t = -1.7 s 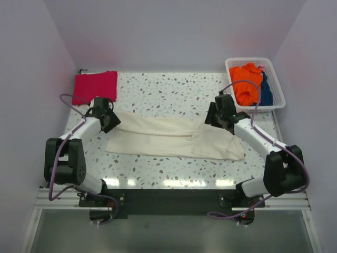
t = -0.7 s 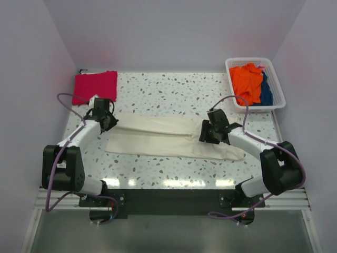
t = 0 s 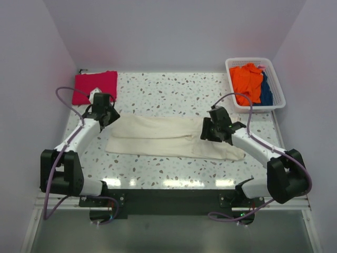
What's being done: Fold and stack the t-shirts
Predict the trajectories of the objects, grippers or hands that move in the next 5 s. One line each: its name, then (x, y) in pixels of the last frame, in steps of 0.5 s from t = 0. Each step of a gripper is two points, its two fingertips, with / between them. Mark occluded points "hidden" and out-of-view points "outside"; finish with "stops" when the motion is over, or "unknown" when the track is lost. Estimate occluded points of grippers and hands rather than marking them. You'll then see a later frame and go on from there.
cream t-shirt: (175, 137) (175, 137) (175, 137) (172, 135) (169, 133) (169, 139) (168, 139) (169, 135) (173, 132) stops
robot's left gripper: (113, 119)/(117, 116) (127, 127)/(129, 126) (125, 131)/(129, 129) (126, 137)/(129, 135) (143, 148)/(146, 147) (161, 165)/(163, 165) (161, 169)/(164, 170) (159, 172)/(162, 172) (168, 167)/(172, 168) (167, 168)/(174, 169) (156, 169)/(162, 170)
robot's right gripper: (201, 137)/(210, 138) (203, 135)/(212, 137) (203, 138)/(212, 139) (196, 128)/(205, 129) (182, 112)/(191, 112) (166, 109)/(180, 104) (184, 100)/(197, 100) (187, 103)/(194, 103) (182, 91)/(197, 91) (187, 87)/(202, 87) (183, 94)/(196, 94)

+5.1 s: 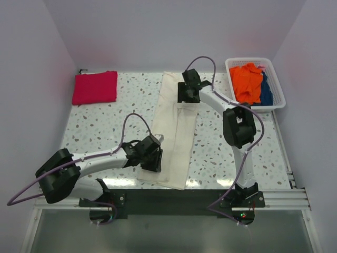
cream t-shirt: (173, 131) (178, 127) (179, 126) (179, 126) (179, 126) (179, 126) (179, 127) (179, 127) (178, 129) stops
robot's left gripper: (155, 169)/(160, 170) (163, 169)/(165, 170) (168, 167)/(173, 168) (157, 161)/(162, 162) (151, 166)/(159, 168) (152, 168)/(158, 169) (154, 171)/(157, 172) (155, 172)/(155, 172) (152, 176)/(152, 176) (149, 178)/(153, 179) (150, 179)/(154, 180)
robot's right gripper: (181, 101)/(191, 101) (181, 95)/(190, 95) (180, 92)/(192, 93) (191, 97)/(204, 98) (195, 160)/(207, 159) (194, 173)/(204, 171) (196, 177)/(203, 176) (199, 177)/(200, 177) (202, 179)/(202, 179) (200, 181)/(208, 180) (196, 184)/(203, 185)

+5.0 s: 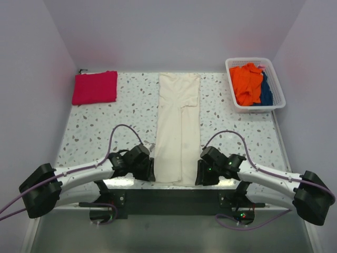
cream t-shirt: (178, 130) (178, 130) (178, 123) (179, 116) (179, 111) (179, 108) stops
robot's left gripper: (150, 179)/(155, 180) (155, 180)/(155, 180) (162, 158)/(162, 158) (165, 135)/(165, 135) (168, 116)/(168, 116) (164, 113)/(164, 113) (161, 112)/(161, 112) (153, 109)/(162, 106) (167, 115)/(167, 115) (163, 111)/(164, 111) (162, 110)/(164, 110)
robot's right gripper: (196, 184)/(202, 185) (197, 185)/(198, 185) (190, 158)/(190, 158) (187, 132)/(187, 132) (192, 116)/(192, 116) (195, 114)/(195, 114) (197, 113)/(197, 113) (197, 108)/(204, 111) (182, 112)/(188, 113) (187, 109)/(192, 110) (192, 107)/(198, 108)

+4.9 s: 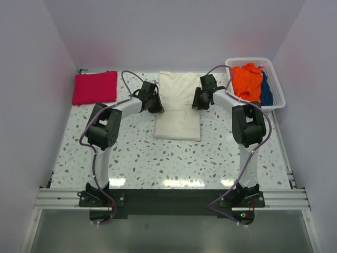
cream t-shirt: (178, 106) (178, 106) (178, 106) (177, 107) (176, 107) (176, 107) (176, 107) (176, 107) (176, 107) (177, 113) (177, 126)
robot's left gripper: (162, 110)/(163, 110) (162, 106)/(163, 105) (160, 108)/(161, 108) (157, 110)/(159, 109) (145, 120)/(153, 117) (148, 138)/(154, 135) (149, 136)/(154, 134) (152, 137)/(157, 135) (155, 138)/(158, 136) (155, 141)/(155, 141) (151, 156)/(151, 156)
robot's right gripper: (193, 107)/(198, 109) (193, 107)/(198, 108) (194, 107)/(199, 109) (195, 108)/(201, 110) (201, 116)/(209, 118) (195, 138)/(202, 140) (195, 133)/(202, 135) (193, 136)/(201, 138) (195, 137)/(199, 138) (197, 144)/(197, 144) (201, 158)/(201, 158)

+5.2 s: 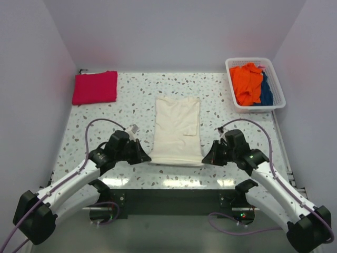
cream t-shirt: (177, 132) (177, 128) (178, 120) (178, 115) (178, 113) (179, 113) (176, 127) (173, 141) (174, 142) (174, 140) (175, 138)
robot's left gripper: (149, 159)/(149, 159) (152, 151)/(152, 151) (153, 116)/(153, 116) (154, 99)/(158, 96) (150, 96)/(154, 94) (158, 105)/(159, 104) (157, 125)/(158, 125) (150, 131)/(152, 130) (153, 126)/(155, 126) (150, 124)/(157, 122) (145, 131)/(157, 128)
robot's right gripper: (203, 161)/(203, 161) (205, 152)/(205, 152) (199, 114)/(199, 114) (195, 100)/(196, 100) (198, 95)/(207, 98) (185, 112)/(194, 113) (188, 129)/(197, 129) (187, 140)/(198, 139) (189, 128)/(197, 128) (192, 124)/(193, 124) (190, 121)/(197, 123)

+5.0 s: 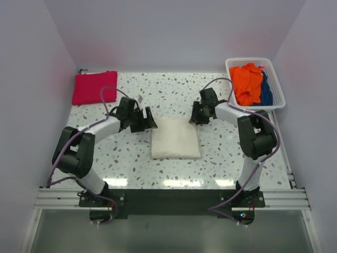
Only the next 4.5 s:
cream t-shirt: (175, 138) (176, 138) (175, 136) (166, 127) (140, 103) (126, 92) (115, 86) (109, 80) (107, 78) (102, 78)
robot's left gripper: (145, 129)/(157, 126) (146, 136)/(158, 134) (159, 134)/(163, 134) (151, 119)/(151, 119) (123, 88)/(123, 88) (108, 70)/(108, 70) (104, 65)/(104, 65) (104, 63)/(104, 63) (101, 60)/(101, 60) (94, 63)/(94, 63)
robot's right gripper: (190, 122)/(197, 123) (194, 126)/(204, 128) (193, 130)/(203, 132) (194, 131)/(203, 133) (192, 133)/(202, 134) (192, 135)/(202, 136) stops

